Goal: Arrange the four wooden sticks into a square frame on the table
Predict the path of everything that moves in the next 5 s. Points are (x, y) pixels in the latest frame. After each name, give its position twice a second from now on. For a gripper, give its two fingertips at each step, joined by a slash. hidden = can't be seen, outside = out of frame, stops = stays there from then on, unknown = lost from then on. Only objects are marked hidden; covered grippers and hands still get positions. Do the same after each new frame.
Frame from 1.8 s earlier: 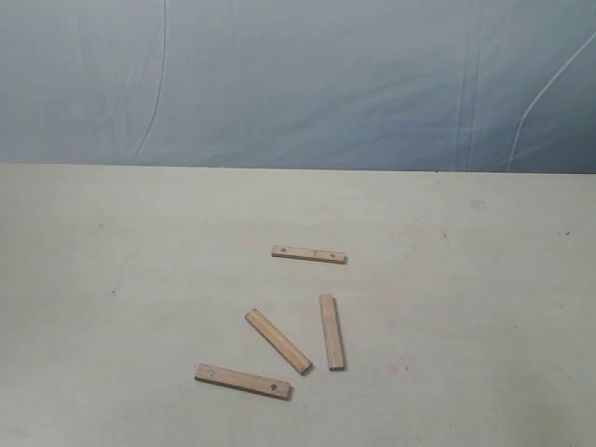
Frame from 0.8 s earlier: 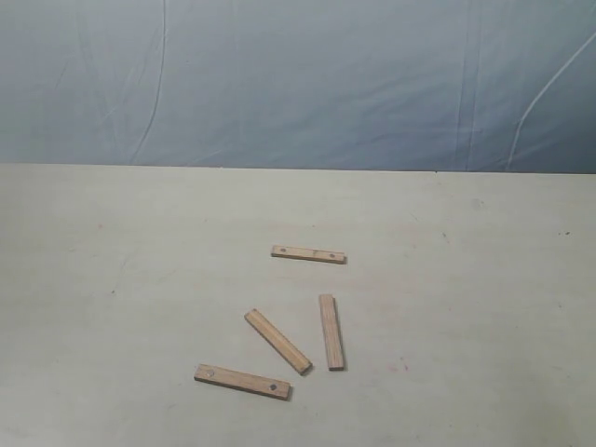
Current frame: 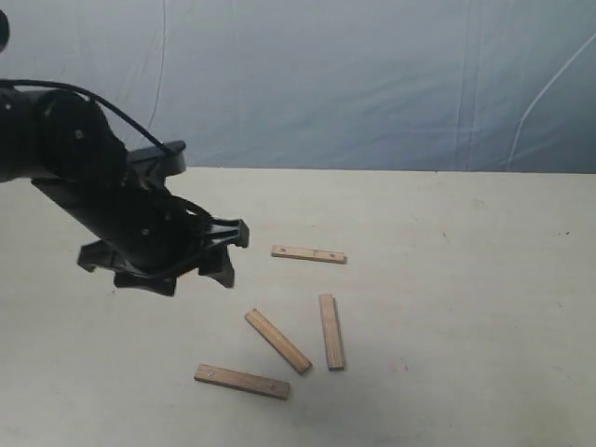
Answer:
plain wooden stick: (278, 342) (278, 342) (279, 342) (276, 343) (270, 323) (266, 272) (274, 272) (270, 273) (267, 275) stops
robot's left gripper: (174, 290)/(231, 283) (244, 326)/(301, 313) (241, 349)/(296, 333) (256, 349)/(302, 337) (251, 327)/(269, 327) (258, 261)/(275, 263) (267, 264)/(284, 266) (238, 256)/(244, 257) (197, 209)/(198, 209) (76, 232)/(76, 232) outside

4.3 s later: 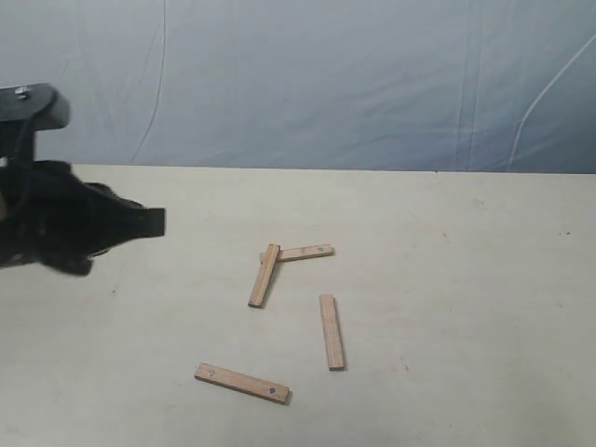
wooden stick with two dots: (297, 253) (297, 253) (297, 253) (297, 253) (297, 253) (297, 253) (297, 253) (297, 253) (295, 255) (283, 264) (263, 278)
plain wooden stick: (264, 276) (264, 276) (264, 276) (264, 276) (264, 276) (264, 276) (264, 276) (264, 276) (260, 273) (242, 284) (218, 307)
plain wooden stick: (332, 332) (332, 332) (332, 332) (332, 332) (332, 332) (332, 332) (331, 319) (327, 284) (320, 274) (307, 282) (289, 295)
robot's left gripper: (138, 216)/(138, 216) outside outside outside stops
robot's right gripper: outside outside (528, 125)/(528, 125) (388, 191)/(401, 188) (357, 251)/(393, 242) (309, 320)/(345, 313) (321, 319)/(338, 318) (313, 261)/(330, 263) (311, 259)/(326, 261) (313, 265)/(329, 267) (298, 274)/(316, 272)

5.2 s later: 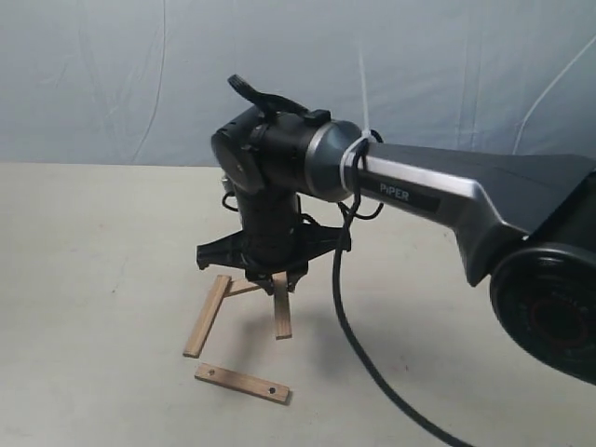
wooden stick with two dots: (255, 284) (255, 299) (256, 314) (261, 320) (283, 289) (297, 270) stops
plain wooden stick: (208, 316) (210, 329) (213, 342) (220, 346) (247, 313) (264, 293) stops
plain wooden stick: (281, 300) (283, 315) (284, 330) (289, 335) (310, 303) (323, 284) stops
wooden stick with two dots: (242, 384) (248, 379) (253, 374) (263, 363) (288, 327) (304, 306) stops
robot's right gripper: (269, 291)/(288, 288) (268, 333)/(287, 331) (270, 339)/(289, 338) (280, 329)/(299, 329) (306, 301)/(323, 301) (306, 262)/(341, 262) (443, 282)/(443, 282) outside outside stops

